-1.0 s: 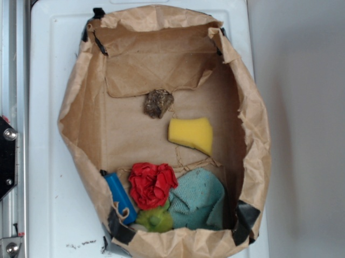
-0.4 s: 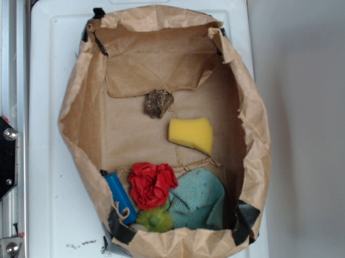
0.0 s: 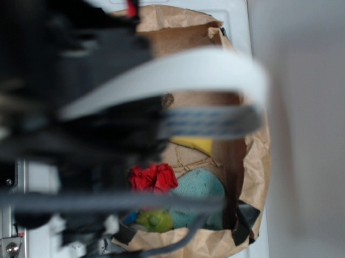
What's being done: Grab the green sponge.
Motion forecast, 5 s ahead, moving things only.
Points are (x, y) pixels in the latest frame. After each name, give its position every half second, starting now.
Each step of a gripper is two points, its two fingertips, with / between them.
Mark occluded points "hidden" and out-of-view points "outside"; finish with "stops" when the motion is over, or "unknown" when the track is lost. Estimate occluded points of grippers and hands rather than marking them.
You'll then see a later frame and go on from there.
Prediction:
yellow and green sponge: (191, 135) (191, 135) (191, 135) (191, 135) (191, 135) hidden hidden hidden hidden hidden (197, 123)
red crumpled paper: (152, 185) (152, 185) (152, 185) (155, 182) (157, 179) (156, 180) (153, 182) (150, 185) (144, 190) stops
brown rock: (158, 103) (158, 103) (158, 103) hidden hidden hidden hidden hidden hidden hidden (139, 109)
black robot gripper: (89, 175)/(89, 94) (176, 166)/(176, 90) (182, 160)/(182, 94) (184, 159)/(184, 97) (186, 157)/(186, 101) (184, 156)/(184, 105) (179, 154)/(181, 110) (174, 152)/(178, 114) (170, 149)/(175, 118) (181, 147)/(186, 118) (183, 144)/(189, 116)

